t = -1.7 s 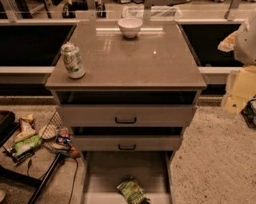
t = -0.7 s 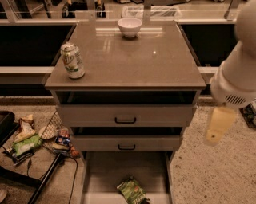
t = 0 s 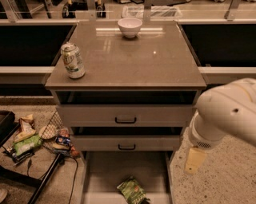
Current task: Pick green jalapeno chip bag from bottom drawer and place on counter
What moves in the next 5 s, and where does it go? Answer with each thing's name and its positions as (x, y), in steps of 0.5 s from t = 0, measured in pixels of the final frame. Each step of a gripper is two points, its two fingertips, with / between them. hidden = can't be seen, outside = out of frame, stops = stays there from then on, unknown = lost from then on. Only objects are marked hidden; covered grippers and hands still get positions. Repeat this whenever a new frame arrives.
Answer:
robot gripper with yellow fingers: (189, 173)/(191, 130) (183, 177)/(186, 138) (167, 185)/(171, 152) (145, 196)/(152, 167) (126, 202)/(134, 178) (126, 202)/(134, 179) (126, 202)/(134, 179) (127, 202)/(134, 179) (130, 198)/(136, 178) (132, 200)/(137, 181) (133, 200)/(135, 186)

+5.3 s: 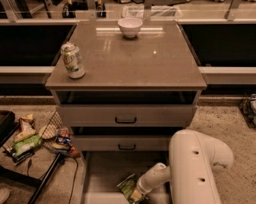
green jalapeno chip bag: (133, 191) (134, 187) (139, 173) (144, 158) (148, 148) (153, 137) (152, 133) (149, 118) (149, 92) (159, 59) (171, 45)
robot gripper with yellow fingers: (133, 198)/(135, 190) (133, 187)/(134, 183) (137, 170)/(138, 167) (142, 154)/(143, 151) (147, 143)/(148, 139) (152, 131)/(153, 127) (151, 126)/(153, 122) (148, 111)/(149, 106) (147, 86)/(148, 80) (157, 52)/(158, 47) (170, 38)/(171, 33)

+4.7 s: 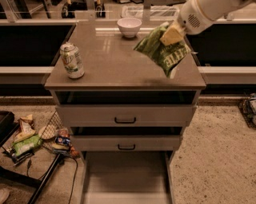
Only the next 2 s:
green jalapeno chip bag: (164, 49) (175, 44) (179, 48) (179, 54) (177, 54)
robot gripper with yellow fingers: (162, 41)/(162, 37) (175, 36)/(176, 32) (179, 41)/(180, 36) (177, 49)/(179, 42) (169, 55)/(176, 41)

